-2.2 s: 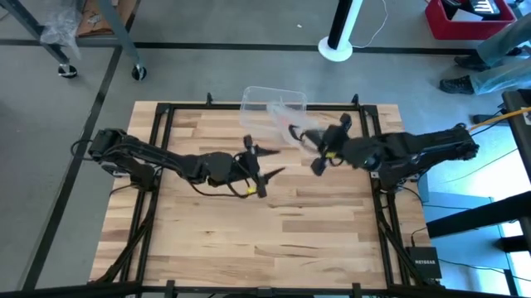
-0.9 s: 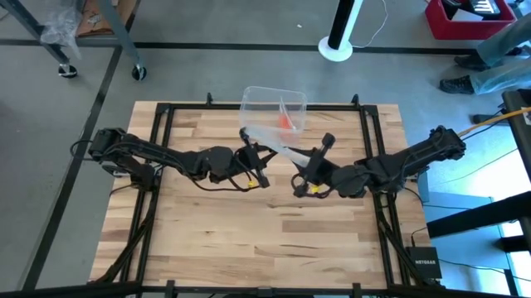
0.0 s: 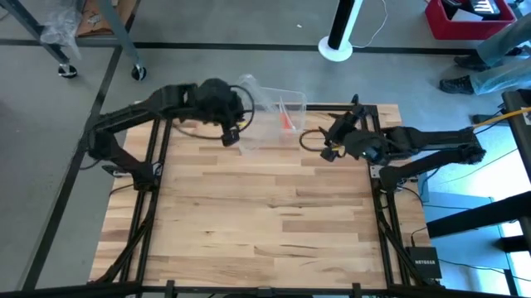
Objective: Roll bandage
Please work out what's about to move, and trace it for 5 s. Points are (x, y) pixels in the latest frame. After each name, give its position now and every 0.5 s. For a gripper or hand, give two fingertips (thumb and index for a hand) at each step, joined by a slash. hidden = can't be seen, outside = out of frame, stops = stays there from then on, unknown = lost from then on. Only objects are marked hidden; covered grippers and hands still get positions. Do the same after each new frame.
clear lid with black handle: (256, 114) (258, 105) (260, 95) (256, 90) (250, 90) (257, 98) (262, 100) (266, 109) (266, 113) (265, 116) (265, 120)
clear plastic box: (273, 114) (273, 114) (272, 114) (268, 116) (265, 115) (265, 117) (266, 118) stops
red bandage roll: (285, 122) (286, 123) (285, 123) (279, 124) (277, 124) (277, 126) (278, 128) stops
human hand: outside outside outside outside (193, 281)/(175, 282) (211, 277)/(194, 280) (223, 279)/(206, 282) (233, 282)/(217, 284) (240, 276)/(223, 278) (243, 274)/(227, 275) (244, 280)/(228, 282)
robot's left gripper: (243, 119)/(243, 120) (245, 107)/(245, 109) (249, 92)/(249, 93) (247, 87)/(247, 89) (232, 87)/(232, 88) (253, 99)/(252, 101) (254, 99)/(254, 101) (265, 106)/(264, 107) (267, 111)/(266, 113) (267, 107)/(266, 109) (267, 115)/(266, 117)
robot's right gripper: (320, 127)/(329, 114) (310, 127)/(318, 117) (307, 125)/(313, 117) (303, 130)/(309, 121) (301, 131)/(306, 122) (295, 130)/(300, 121) stops

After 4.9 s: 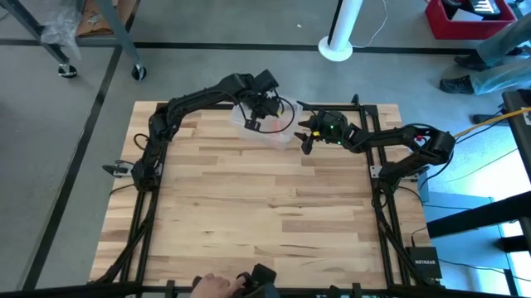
robot's left gripper: (267, 113)/(266, 115) (267, 114)/(265, 120) (263, 109)/(262, 118) (248, 115)/(249, 125) (230, 131)/(232, 139) (232, 133)/(234, 141) (235, 145)/(235, 146) (221, 156)/(221, 156) (219, 155)/(219, 155) (204, 150)/(204, 150) (203, 151)/(203, 151)
robot's right gripper: (293, 132)/(298, 124) (294, 134)/(299, 126) (302, 140)/(306, 130) (288, 170)/(290, 159) (277, 159)/(281, 148) (281, 151)/(285, 141) (302, 161)/(302, 154) (316, 158)/(316, 157) stops

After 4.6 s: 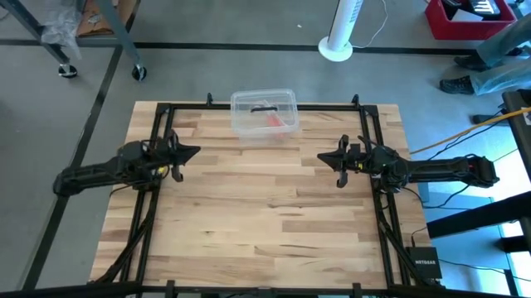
robot's right gripper: (317, 156)/(317, 155) (319, 158)/(319, 158) (326, 163)/(326, 163) stops

